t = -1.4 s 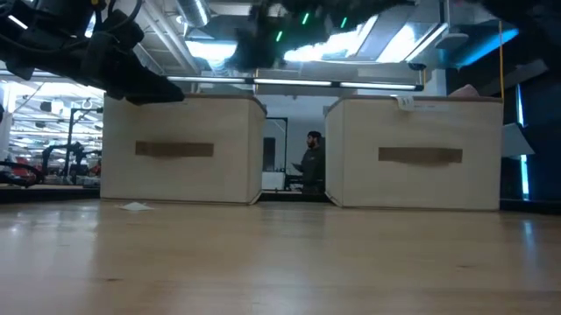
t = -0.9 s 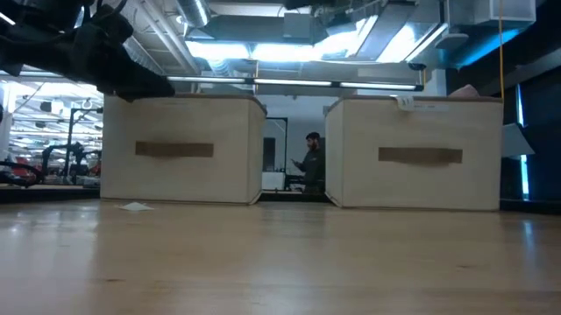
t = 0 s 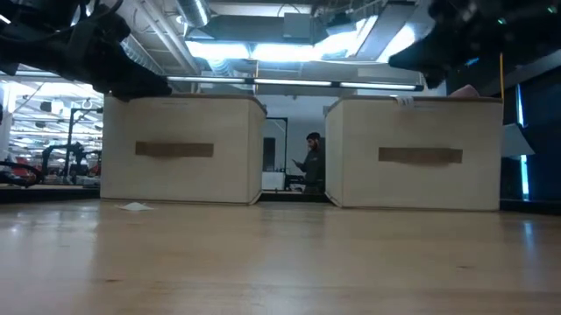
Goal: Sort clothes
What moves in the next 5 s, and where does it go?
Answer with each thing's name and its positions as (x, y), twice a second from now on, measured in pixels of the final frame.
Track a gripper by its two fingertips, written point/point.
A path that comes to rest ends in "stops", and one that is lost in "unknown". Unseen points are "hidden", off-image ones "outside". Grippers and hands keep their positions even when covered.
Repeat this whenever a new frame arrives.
robot's left gripper: (171, 91)/(167, 86) (171, 91)/(168, 85) (168, 83)/(166, 80) (144, 48)/(144, 48) (144, 77)/(144, 77) stops
robot's right gripper: (386, 59)/(386, 60) (418, 79)/(417, 79) (439, 87)/(439, 88) stops

